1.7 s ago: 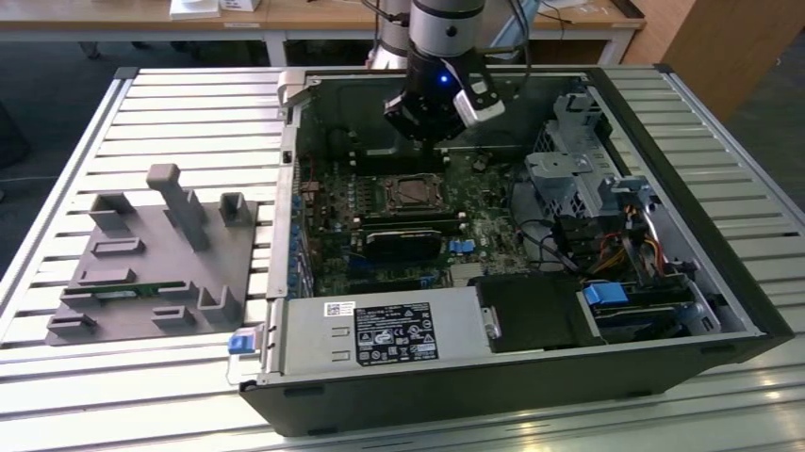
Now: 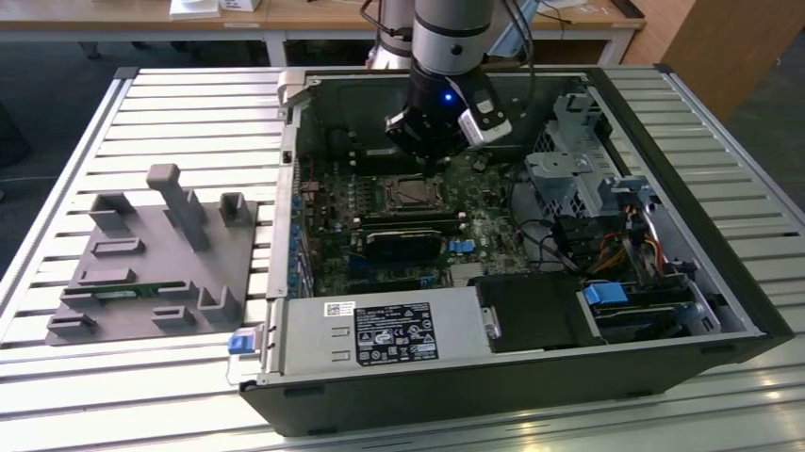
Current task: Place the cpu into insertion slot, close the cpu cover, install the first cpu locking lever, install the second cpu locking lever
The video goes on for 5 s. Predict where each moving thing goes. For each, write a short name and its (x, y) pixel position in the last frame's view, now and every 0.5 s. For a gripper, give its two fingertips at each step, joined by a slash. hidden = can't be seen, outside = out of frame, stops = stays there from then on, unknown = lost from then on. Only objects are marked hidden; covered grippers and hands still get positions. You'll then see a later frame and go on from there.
gripper: (428, 173)/(427, 173) (428, 178)/(428, 178) (429, 184)/(429, 184) (430, 186)/(429, 186) (430, 187)/(429, 187) (430, 188)/(429, 188) (430, 189)/(430, 189) (430, 191)/(430, 191) (428, 194)/(428, 194) (419, 196)/(419, 196) (411, 197)/(410, 197)

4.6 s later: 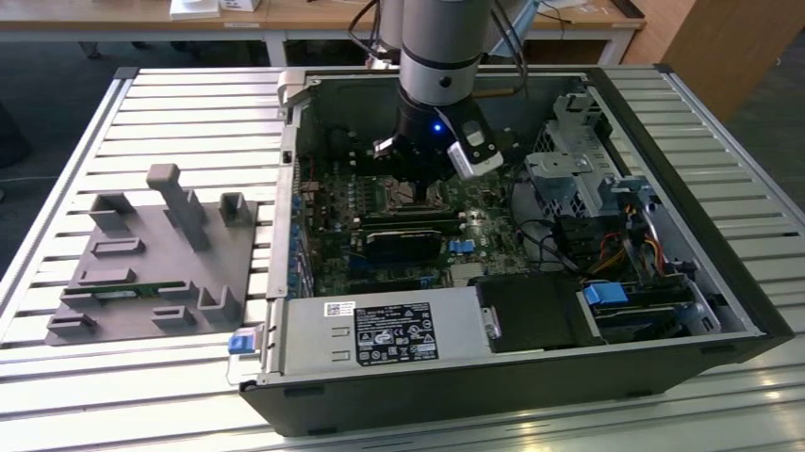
gripper: (418, 196)/(418, 196) (409, 198)/(409, 198) (407, 197)/(407, 197) (407, 199)/(407, 199) (403, 200)/(403, 200) (401, 204)/(401, 204) (401, 206)/(400, 206) (399, 207)/(399, 207) (396, 206)/(395, 206) stops

